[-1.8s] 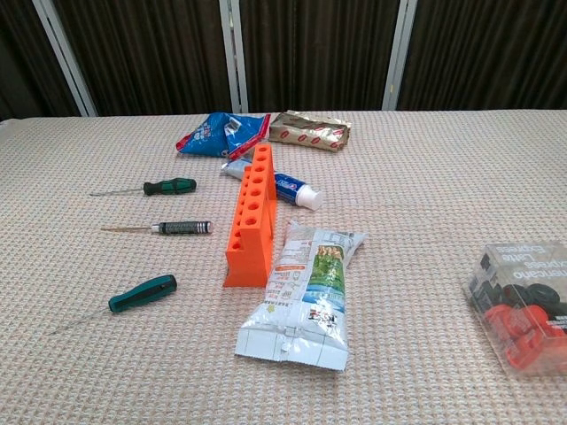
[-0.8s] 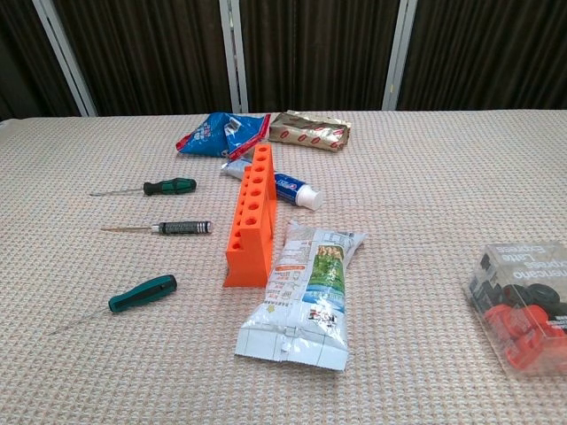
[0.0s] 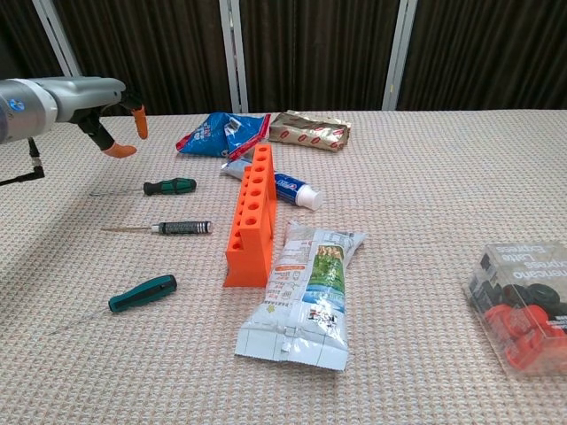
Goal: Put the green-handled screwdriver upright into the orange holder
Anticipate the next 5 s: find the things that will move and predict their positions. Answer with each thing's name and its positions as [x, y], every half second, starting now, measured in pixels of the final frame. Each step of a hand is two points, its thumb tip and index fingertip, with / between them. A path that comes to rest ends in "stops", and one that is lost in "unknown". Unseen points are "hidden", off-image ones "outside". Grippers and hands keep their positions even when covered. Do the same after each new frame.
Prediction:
green and black screwdriver: [158, 188] [158, 188] [158, 188] [158, 188] [158, 188] [173, 176] [203, 122] [226, 63] [242, 60] [256, 69] [258, 66]
robot hand with orange fingertips: [134, 151]/[144, 137] [167, 179]/[167, 162] [174, 181]/[175, 170] [181, 192]/[181, 176] [180, 194]/[180, 177] [194, 178]/[192, 163] [218, 106]/[212, 92] [230, 26]/[226, 19] [244, 22]/[240, 18] [260, 35]/[252, 31] [263, 33]/[256, 29]

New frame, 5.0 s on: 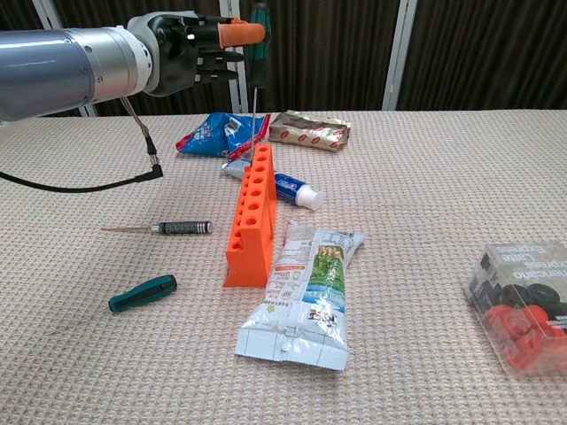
green and black screwdriver: [258, 66] [263, 71] [265, 86] [263, 103] [259, 108] [266, 127] [266, 164] stops
orange holder rack: [252, 219] [252, 219] [257, 222] [259, 231] [252, 237] stops
robot hand with orange fingertips: [263, 33]/[256, 29] [267, 37]/[261, 34] [268, 52]/[261, 48] [262, 64]/[254, 59] [259, 65]/[252, 60] [261, 66]/[261, 66] [242, 62]/[254, 69] [219, 33]/[226, 27] [249, 36]/[268, 54] [293, 56]/[313, 78] [296, 67]/[325, 90]

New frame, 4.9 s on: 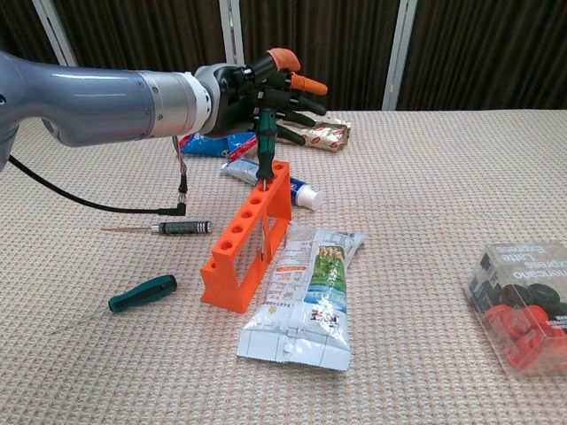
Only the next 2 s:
robot hand with orange fingertips: [298, 67]/[326, 90] [289, 66]/[322, 89] [285, 56]/[325, 83] [258, 0]/[299, 27] outside

